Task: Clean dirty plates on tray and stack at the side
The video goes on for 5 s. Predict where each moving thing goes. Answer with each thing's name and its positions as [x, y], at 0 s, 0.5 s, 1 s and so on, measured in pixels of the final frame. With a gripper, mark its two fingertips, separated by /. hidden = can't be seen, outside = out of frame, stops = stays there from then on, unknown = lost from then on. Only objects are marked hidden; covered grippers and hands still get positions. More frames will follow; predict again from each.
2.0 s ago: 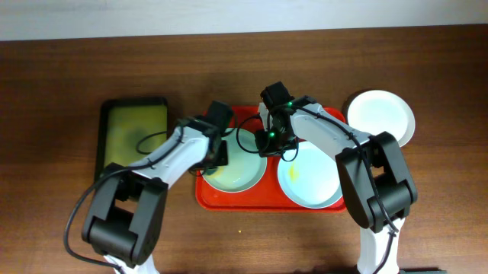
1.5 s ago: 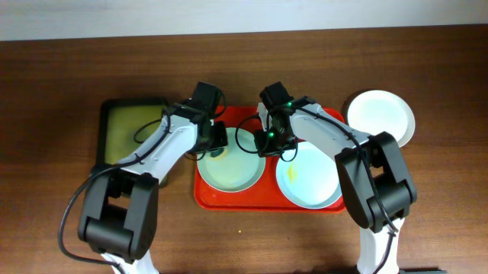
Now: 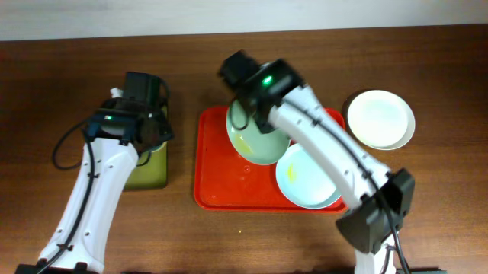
pale green plate: [258, 132] [261, 98] [302, 116] [335, 117] [368, 119] [381, 119] stops
yellow and green sponge: [156, 143] [134, 146] stops
robot's left gripper: [149, 135]/[149, 135] [126, 139]/[126, 139] stops
robot's right gripper: [286, 109]/[286, 109] [263, 84]/[263, 84] [334, 103]/[334, 103] [429, 110]/[429, 110] [406, 129]/[419, 138] [377, 118]/[396, 125] [334, 164]/[352, 165] [332, 174]/[346, 175] [334, 176]/[348, 177] [338, 171]/[350, 172] [335, 175]/[346, 176]

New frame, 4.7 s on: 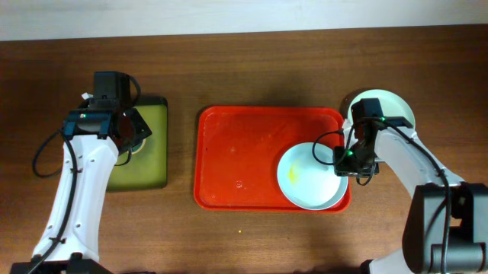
light blue plate: [313, 176] [303, 176] [293, 176] [278, 169] [262, 161] [255, 166] [253, 164] [249, 165] [247, 166] stops
yellow and green sponge: [136, 145] [136, 145] [136, 145] [139, 142] [141, 138] [140, 146] [154, 127] [210, 148] [237, 164] [230, 165] [233, 162]
robot's left gripper: [129, 137]/[129, 137] [129, 137]/[129, 137] [129, 137]/[129, 137] [130, 134]/[130, 134] [137, 132]/[137, 132] [137, 143]/[137, 143] [145, 117]/[145, 117] [219, 151]/[219, 151] [240, 161]/[240, 161] [234, 163]/[234, 163] [228, 144]/[228, 144]
robot's right gripper: [336, 173]/[347, 174] [327, 175]/[337, 176] [319, 174]/[334, 175] [312, 171]/[312, 171] [293, 164]/[293, 164] [286, 165]/[286, 165] [285, 163]/[285, 163] [279, 164]/[279, 164] stops

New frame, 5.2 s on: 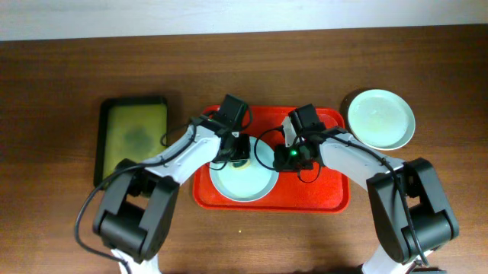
light blue plate: [244, 169] [244, 170] [244, 170] [244, 171] [243, 169] [244, 170] [245, 165] [252, 136] [256, 117] stops
yellow and green sponge: [240, 160] [241, 162] [241, 165] [235, 170] [238, 169] [236, 171] [202, 149] [157, 142] [130, 139] [131, 141] [132, 143]
robot's left gripper: [240, 154]/[240, 154] [216, 158]/[216, 158] [239, 154]/[239, 154] [217, 170]/[217, 170] [245, 166]/[245, 166] [228, 171]/[228, 171] [201, 144]/[201, 144] [127, 129]/[127, 129] [128, 139]/[128, 139] [130, 136]/[136, 132] [107, 123]/[139, 100]
robot's right gripper: [275, 166]/[276, 166] [275, 165]/[275, 165] [275, 165]/[275, 165] [275, 166]/[276, 166] [275, 166]/[275, 166] [275, 166]/[276, 166] [276, 163]/[277, 163] [283, 124]/[283, 123] [285, 108]/[285, 108] [289, 102]/[289, 102] [273, 110]/[273, 110]

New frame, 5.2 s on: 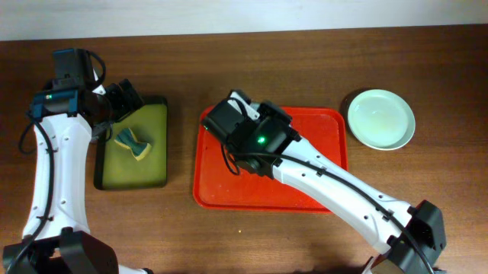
light blue plate: [252, 119] [313, 119] [374, 119] [381, 119] stops
robot's right gripper: [277, 113]/[277, 113] [370, 107]/[370, 107] [424, 133]/[424, 134] [397, 116]/[419, 135] [397, 149]/[435, 168] [390, 174]/[430, 194] [339, 155]/[380, 144] [325, 167]/[364, 153] [335, 165]/[374, 159] [334, 168]/[373, 163] [334, 168]/[373, 163]

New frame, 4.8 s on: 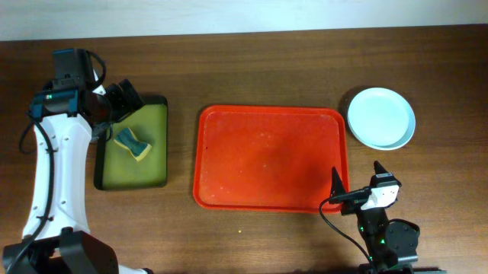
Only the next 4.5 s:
robot's left gripper: [107, 124]/[139, 100] [109, 134]/[143, 112] [127, 160]/[169, 157] [127, 166]/[170, 168] [125, 173]/[166, 172] [120, 175]/[161, 172] stops

